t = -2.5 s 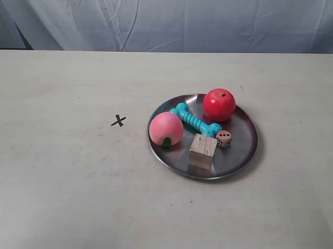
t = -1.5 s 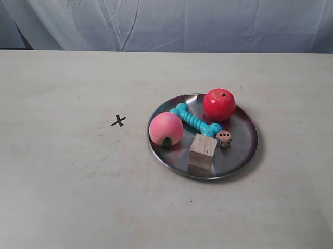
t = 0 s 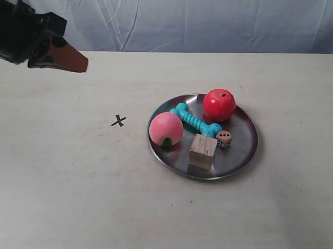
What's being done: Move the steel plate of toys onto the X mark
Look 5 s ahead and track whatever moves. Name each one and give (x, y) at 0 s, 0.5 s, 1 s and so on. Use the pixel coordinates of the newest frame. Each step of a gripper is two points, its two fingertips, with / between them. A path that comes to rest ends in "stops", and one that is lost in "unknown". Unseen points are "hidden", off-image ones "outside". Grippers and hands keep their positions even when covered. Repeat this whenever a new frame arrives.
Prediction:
round steel plate of toys: (203, 136) (203, 136) (203, 136) (203, 136) (203, 136) (203, 136) (203, 136) (203, 136) (204, 136) (201, 131) (192, 117)
robot's left gripper: (88, 65)/(88, 65) (110, 58)/(110, 58) (106, 91)/(106, 90) (116, 97)/(118, 95) (123, 113)/(132, 104) (145, 123)/(155, 116) (148, 119)/(159, 112) (157, 120)/(161, 117) (157, 120)/(159, 119) (155, 117)/(156, 117) (148, 101)/(150, 100)
robot's right gripper: outside outside (317, 16)/(317, 16) (270, 95)/(270, 95) (252, 138)/(264, 152) (253, 136)/(266, 149) (246, 134)/(260, 147) (248, 136)/(257, 143) (253, 139)/(254, 140) (251, 135)/(252, 136) (245, 122)/(246, 123)

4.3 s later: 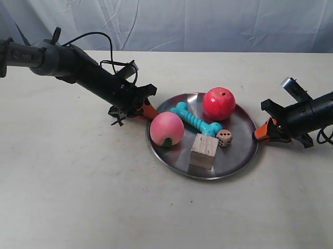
round steel plate of toys: (203, 136) (199, 123) (172, 104) (138, 101) (115, 112) (105, 121) (107, 125) stops
robot's left gripper: (157, 119)/(158, 119) (154, 108)/(155, 107) (127, 91)/(129, 91) (90, 89)/(91, 89) (66, 105)/(67, 104) (61, 113)/(62, 113) (62, 119)/(65, 118) (62, 118)/(82, 110) (39, 95)/(45, 92) (17, 52)/(18, 52) outside
robot's right gripper: (252, 138)/(253, 139) (250, 126)/(251, 126) (223, 104)/(224, 105) (186, 96)/(187, 96) (162, 109)/(163, 109) (156, 117)/(157, 117) (157, 117)/(158, 118) (138, 111)/(163, 121) (167, 102)/(181, 104) (217, 65)/(217, 65) (282, 37)/(282, 37)

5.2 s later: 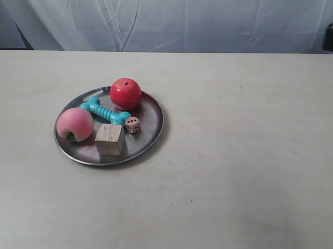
robot's right gripper: (325, 36)/(325, 36) outside outside outside outside outside outside outside outside outside outside

